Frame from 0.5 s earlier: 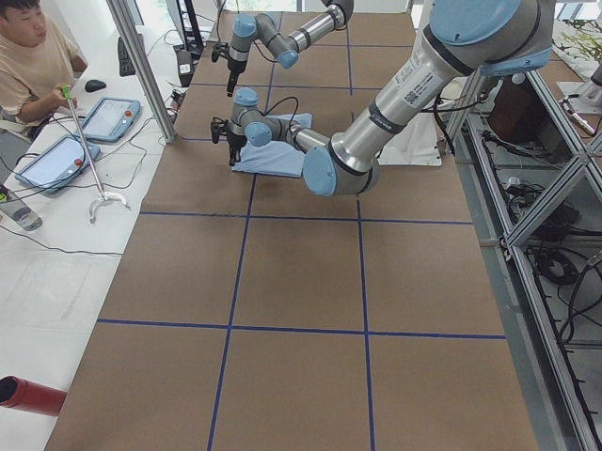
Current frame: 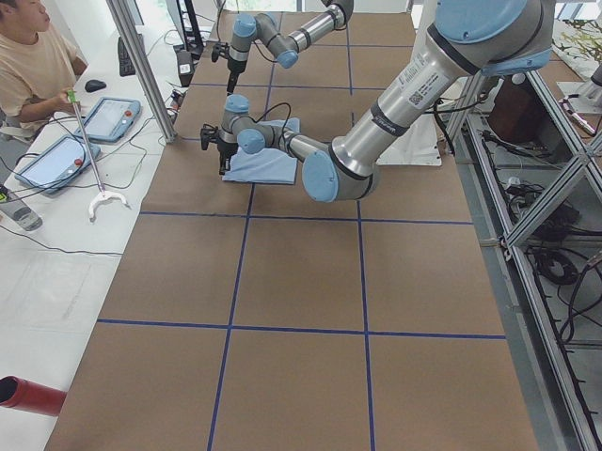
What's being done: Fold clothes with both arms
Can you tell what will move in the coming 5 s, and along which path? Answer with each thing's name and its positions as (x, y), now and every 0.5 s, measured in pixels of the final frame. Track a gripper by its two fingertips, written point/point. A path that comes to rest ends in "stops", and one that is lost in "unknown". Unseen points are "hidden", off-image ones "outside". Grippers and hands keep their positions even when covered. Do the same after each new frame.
robot's left gripper: (221, 176)/(221, 176) (216, 183)/(217, 173) (206, 206)/(217, 187) (208, 260)/(224, 236) (245, 306)/(259, 277) (280, 321)/(286, 287) (294, 323)/(297, 289) (294, 330)/(297, 294) stops
robot's right gripper: (230, 97)/(234, 84) (231, 93)/(235, 81) (237, 60)/(237, 49) (259, 26)/(257, 17) (289, 11)/(287, 2) (300, 6)/outside stops

